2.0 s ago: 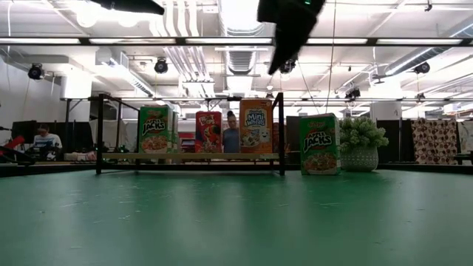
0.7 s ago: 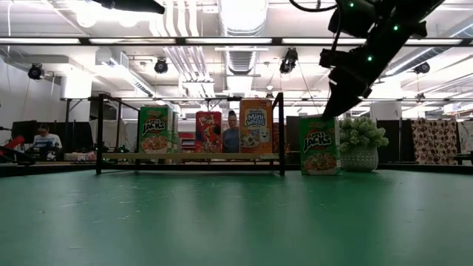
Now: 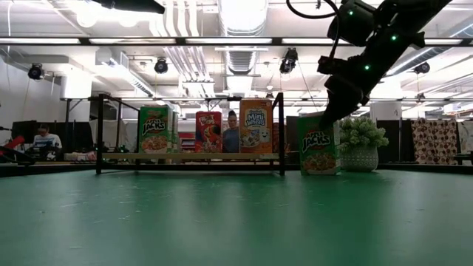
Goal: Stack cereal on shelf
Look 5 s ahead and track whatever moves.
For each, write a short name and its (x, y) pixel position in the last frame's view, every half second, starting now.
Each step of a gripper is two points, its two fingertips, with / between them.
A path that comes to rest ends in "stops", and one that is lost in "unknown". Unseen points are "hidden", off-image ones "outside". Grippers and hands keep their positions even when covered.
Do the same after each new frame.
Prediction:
green Apple Jacks cereal box: (319, 143) (316, 131) (302, 94) (235, 60) (199, 83) (176, 111) (169, 124) (170, 126) stops
robot's left gripper: (163, 10)/(163, 10) (163, 11)/(163, 11) (163, 11)/(163, 11) (162, 9)/(162, 9) (158, 6)/(158, 6) (158, 5)/(158, 5) (158, 5)/(158, 5) (158, 5)/(158, 5) (158, 6)/(158, 6) (165, 12)/(165, 12) (171, 28)/(171, 28)
robot's right gripper: (320, 125)/(323, 124) (317, 112)/(320, 112) (308, 63)/(309, 70) (245, 39)/(246, 45) (205, 68)/(208, 69) (179, 95)/(182, 95) (177, 109)/(179, 109) (179, 113)/(183, 113) (182, 101)/(186, 101) (208, 72)/(208, 74) (225, 76)/(225, 76)

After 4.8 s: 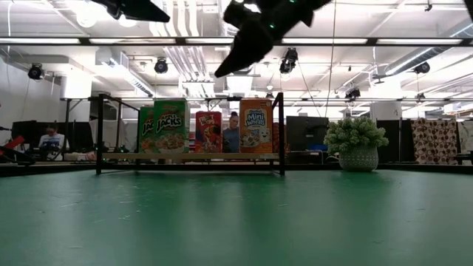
green Apple Jacks cereal box: (171, 127) (171, 127) (171, 127) (171, 127) (171, 127) (171, 127) (170, 127) (165, 127) (158, 127) (151, 127) (143, 126)
robot's left gripper: (168, 20)/(168, 20) (175, 44)/(175, 44) (176, 67)/(176, 67) (175, 77)/(175, 77) (179, 88)/(179, 88) (178, 97)/(178, 97) (176, 103)/(176, 103) (171, 104)/(171, 104) (163, 105)/(163, 105) (155, 105)/(155, 105) (150, 102)/(150, 102)
robot's right gripper: (218, 74)/(217, 75) (239, 65)/(239, 65) (266, 47)/(265, 47) (282, 39)/(281, 39) (290, 41)/(289, 40) stops

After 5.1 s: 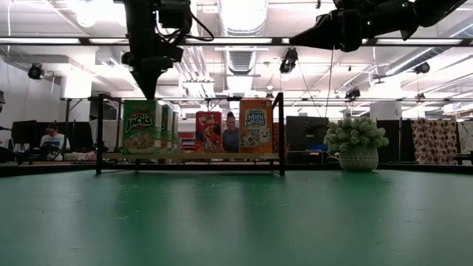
robot's left gripper: (150, 102)/(150, 102) (151, 95)/(151, 95) (147, 87)/(147, 87) (132, 112)/(132, 112) (135, 114)/(135, 114) (141, 114)/(141, 114) (136, 115)/(136, 115) (159, 75)/(159, 75) (152, 17)/(152, 17) (6, 11)/(6, 11) outside

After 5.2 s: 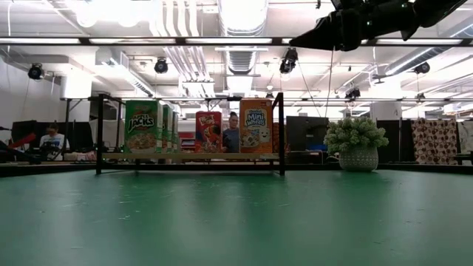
red Froot Loops cereal box: hidden hidden hidden hidden hidden hidden hidden (191, 81) (197, 97) (199, 117) (201, 129)
robot's left gripper: outside outside outside outside outside outside (129, 35)/(132, 27) (187, 54)/(187, 54) (199, 72)/(197, 73) (202, 99)/(199, 101) (206, 106)/(202, 109)
robot's right gripper: (290, 43)/(289, 43) (290, 44)/(289, 44) (290, 45)/(289, 45) (290, 46)/(290, 46) (290, 46)/(290, 46) (290, 46)/(290, 46) (291, 48)/(290, 49) (294, 53)/(294, 53) (295, 55)/(295, 56) stops

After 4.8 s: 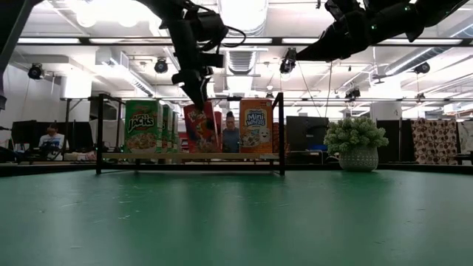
robot's left gripper: (205, 106)/(202, 108) (206, 106)/(203, 109) (206, 106)/(203, 109) (209, 104)/(205, 109) (208, 83)/(205, 86) (203, 53)/(203, 50) (196, 28)/(196, 21) (191, 32)/(191, 25) stops
robot's right gripper: (296, 57)/(295, 57) (296, 57)/(295, 57) (296, 58)/(295, 58) (296, 58)/(296, 59) (296, 58)/(296, 59) (296, 58)/(295, 58) (295, 48)/(294, 50) (309, 9)/(308, 14) (408, 65)/(410, 67) outside outside

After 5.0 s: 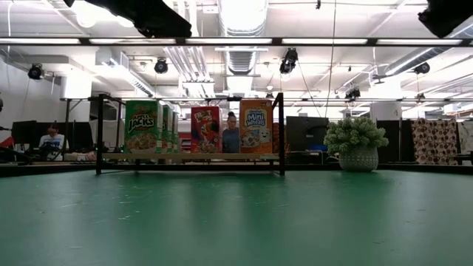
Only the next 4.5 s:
red Froot Loops cereal box: hidden hidden hidden hidden hidden (467, 120) (414, 104) (305, 66) (241, 52) (211, 58)
robot's left gripper: (190, 33)/(190, 27) (190, 33)/(190, 28) (190, 35)/(189, 30) (189, 36)/(188, 30) (189, 36)/(188, 30) (189, 36)/(188, 30) (186, 27)/(185, 22) (178, 18)/(176, 12) (171, 11)/(169, 5) outside
robot's right gripper: outside outside outside outside outside outside (425, 64)/(428, 74) (326, 41)/(328, 52) (259, 32)/(262, 38) (226, 41)/(228, 43)

